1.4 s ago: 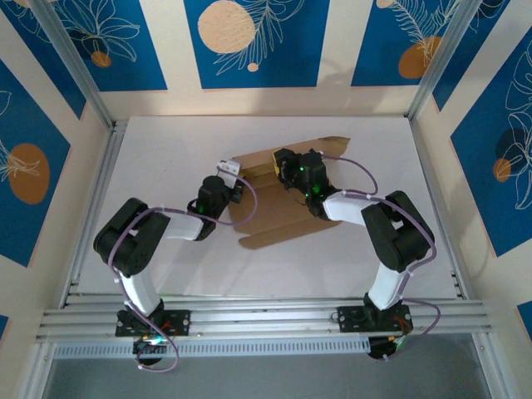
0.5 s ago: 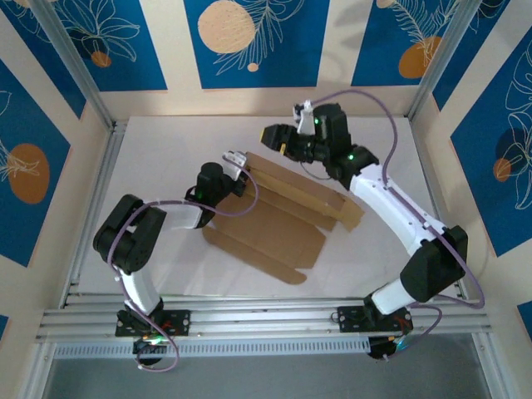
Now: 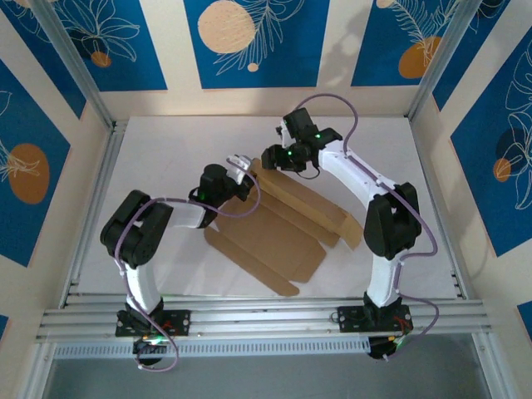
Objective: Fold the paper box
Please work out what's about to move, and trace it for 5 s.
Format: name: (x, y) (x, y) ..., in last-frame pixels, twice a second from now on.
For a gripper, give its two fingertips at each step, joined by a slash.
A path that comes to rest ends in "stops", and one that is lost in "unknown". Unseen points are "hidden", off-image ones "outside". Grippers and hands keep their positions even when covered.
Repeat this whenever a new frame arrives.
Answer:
robot's left gripper: (253, 170)/(255, 172) (251, 170)/(256, 173) (245, 175)/(251, 178) (247, 175)/(249, 175) (249, 175)/(250, 176) (251, 176)/(252, 177) (250, 176)/(252, 177) (253, 177)/(255, 178) (254, 177)/(256, 178) (243, 168)/(252, 173) (243, 143)/(253, 144)
robot's right gripper: (266, 164)/(282, 165) (261, 169)/(275, 168) (260, 168)/(273, 168) (255, 168)/(267, 169) (269, 160)/(281, 166) (259, 172)/(267, 179) (258, 172)/(266, 180) (263, 158)/(278, 165) (265, 173)/(278, 177) stops

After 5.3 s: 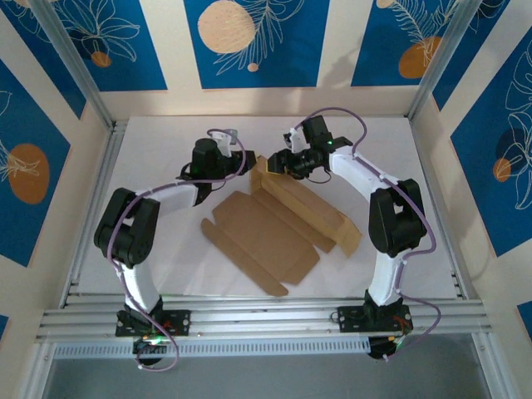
brown cardboard box: (278, 226) (282, 224) (282, 223) (282, 223) (272, 214) (262, 208) (257, 209) (251, 211) (245, 213) (240, 217) (235, 221)
robot's left gripper: (251, 154)/(257, 154) (243, 156)/(253, 157) (240, 136)/(259, 140) (252, 149)/(269, 154) (227, 152)/(247, 149) (252, 175)/(264, 160) (261, 168)/(264, 162) (253, 166)/(254, 163) (243, 167)/(244, 165) (231, 171)/(232, 170) (225, 178)/(225, 176)
robot's right gripper: (268, 170)/(279, 173) (275, 164)/(291, 167) (312, 167)/(331, 175) (323, 209)/(340, 220) (305, 186)/(319, 193) (299, 173)/(310, 180) (305, 168)/(314, 176) (298, 176)/(308, 184) (275, 163)/(283, 171) (272, 165)/(281, 175) (286, 190)/(286, 190)

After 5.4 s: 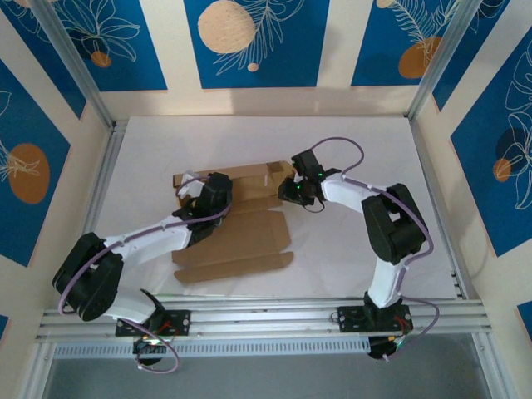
robot's right gripper: (281, 196)/(291, 198) (294, 195)/(304, 201) (289, 189)/(294, 195) (290, 201)/(291, 202) (284, 211)/(284, 211) (278, 199)/(287, 202) (271, 193)/(281, 196) (264, 191)/(271, 193) (255, 192)/(261, 193) (247, 193)/(254, 194) (252, 184)/(259, 181)

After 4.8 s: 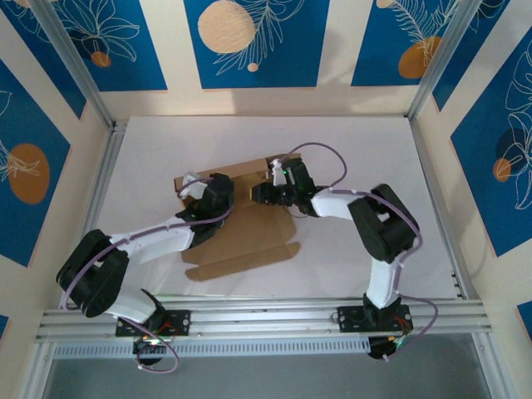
brown cardboard box: (238, 217) (238, 219) (237, 219) (236, 218) (237, 217) (238, 216) (246, 207) (273, 219) (270, 223) (274, 224) (277, 224)
robot's left gripper: (222, 176)/(222, 176) (226, 176)/(226, 176) (231, 175)/(231, 175) (233, 173)/(233, 173) (235, 173)/(235, 173) (237, 172)/(237, 172) (246, 178)/(253, 169) (237, 129)/(247, 125) (251, 142)/(259, 137) (266, 174)/(268, 171) (265, 173)/(267, 170)
robot's right gripper: (250, 194)/(257, 194) (275, 171)/(282, 169) (312, 172)/(319, 174) (279, 195)/(285, 192) (275, 193)/(285, 189) (276, 191)/(283, 187) (282, 180)/(286, 178) (284, 170)/(287, 168) (279, 174)/(283, 172) (277, 175)/(280, 173) (277, 173)/(283, 170)

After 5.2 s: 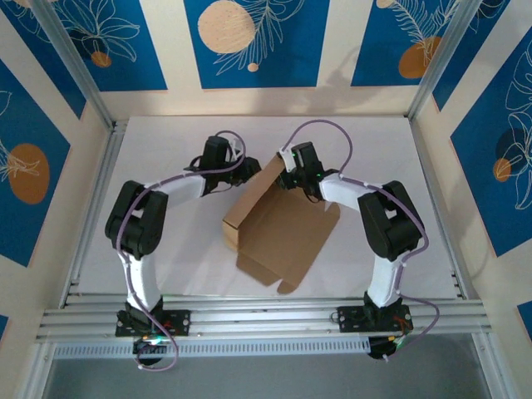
brown cardboard box: (278, 224) (277, 225) (277, 225) (277, 225) (277, 225) (276, 226) (275, 227) (275, 227) (270, 219) (263, 204) (261, 197)
robot's left gripper: (259, 170)/(262, 168) (249, 154)/(252, 152) (248, 153)/(252, 153) (252, 193)/(256, 194) (247, 208)/(251, 209) (246, 210)/(251, 211) (235, 180)/(253, 187) (247, 191)/(265, 203) (238, 188)/(254, 194) (226, 188)/(241, 187) (230, 190)/(243, 188)
robot's right gripper: (278, 175)/(290, 169) (276, 182)/(296, 170) (288, 176)/(303, 166) (287, 158)/(287, 158) (272, 157)/(273, 157) (274, 167)/(275, 167) (295, 172)/(296, 172) (312, 209)/(312, 209) (319, 206)/(321, 207) (319, 201)/(336, 213) (271, 188)/(288, 194)

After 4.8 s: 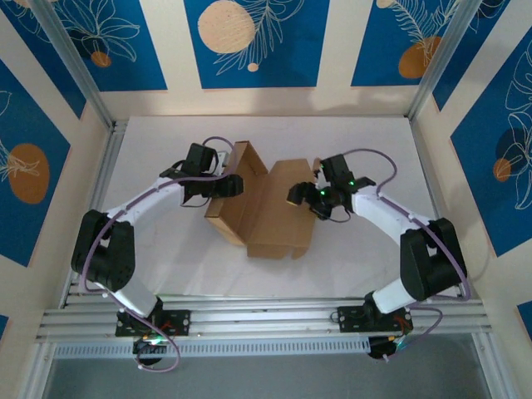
brown cardboard box: (264, 200) (257, 193) (253, 194) (250, 194) (247, 195) (245, 195) (247, 191) (253, 182) (259, 173) stops
robot's left gripper: (228, 188)/(242, 187) (228, 193)/(246, 189) (218, 207)/(241, 197) (202, 205)/(226, 195) (208, 155)/(230, 157) (218, 162)/(235, 171) (217, 168)/(229, 172) (216, 177)/(225, 177) (221, 209)/(230, 207) (214, 196)/(230, 194) (217, 192)/(229, 190)
robot's right gripper: (289, 201)/(306, 210) (268, 183)/(287, 186) (262, 167)/(283, 166) (262, 153)/(284, 150) (280, 166)/(298, 164) (295, 175)/(313, 174) (299, 174)/(317, 174) (305, 171)/(321, 172) (318, 176)/(337, 182) (301, 192)/(319, 195) (299, 186)/(313, 185)

